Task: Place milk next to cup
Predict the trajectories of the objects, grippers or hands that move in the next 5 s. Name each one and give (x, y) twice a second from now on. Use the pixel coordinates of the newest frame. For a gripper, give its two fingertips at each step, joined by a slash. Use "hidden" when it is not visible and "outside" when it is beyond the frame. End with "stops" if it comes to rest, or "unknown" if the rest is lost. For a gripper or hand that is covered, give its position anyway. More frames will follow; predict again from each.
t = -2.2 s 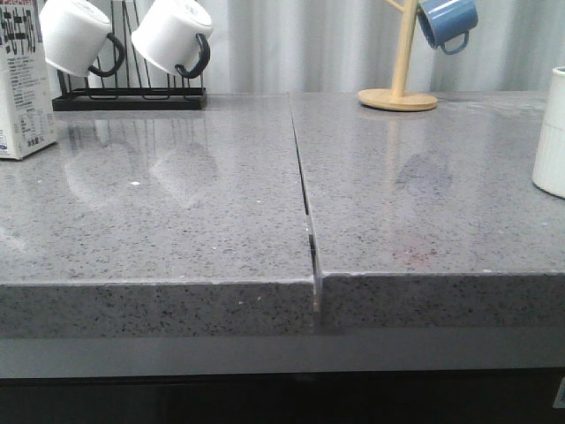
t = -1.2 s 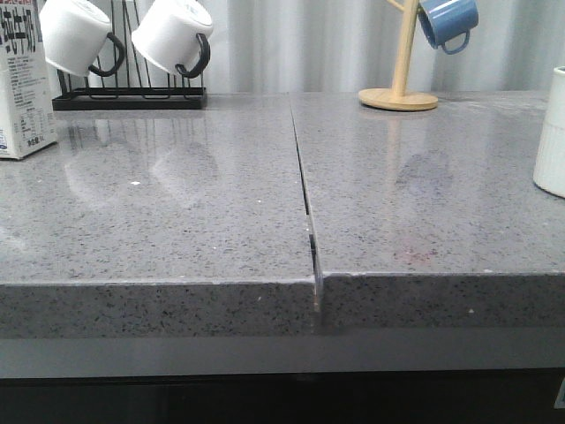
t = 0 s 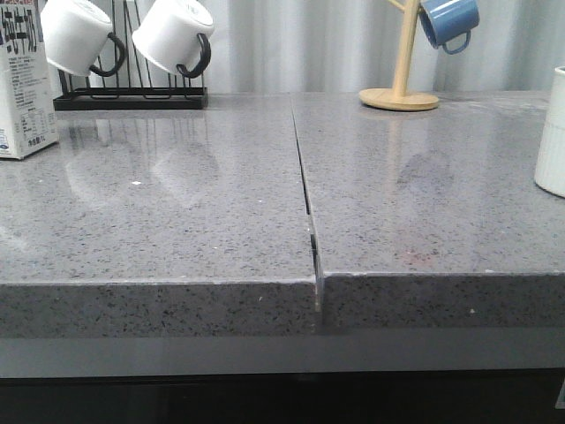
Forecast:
white HOME mug: (554, 136) (554, 136) (554, 136) (542, 115) (466, 76) (310, 85) (297, 113) stops
robot's right gripper: outside outside outside outside (530, 67)/(534, 67) (360, 83)/(363, 83) (343, 110)/(351, 110) (382, 104)/(400, 105) outside outside outside

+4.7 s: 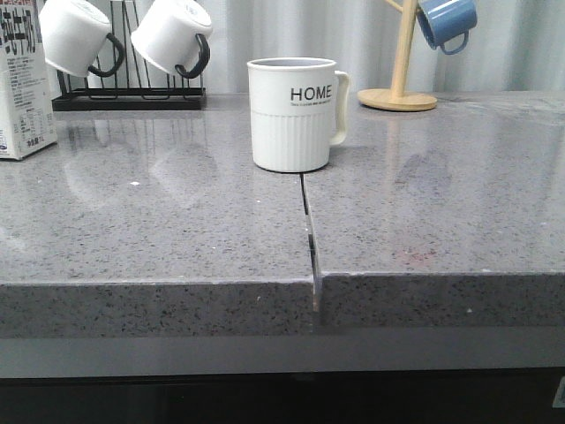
blue and white milk carton: (22, 81) (22, 81) (22, 81) (22, 81) (22, 81) (22, 81) (22, 80) (23, 75) (76, 59) (135, 61) (198, 74)
robot's left gripper: outside outside outside outside outside outside/(17, 53) outside/(23, 44) outside/(43, 42) outside (172, 16)/(210, 10) (225, 44)/(264, 38)

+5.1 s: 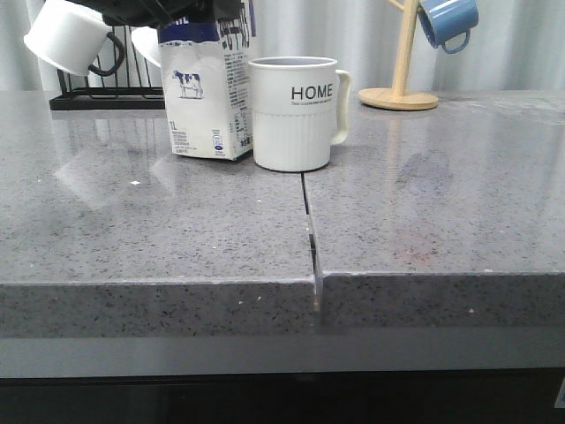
robot's left gripper: (222, 44)/(268, 37) (196, 36)/(257, 27) outside outside outside outside outside outside stops

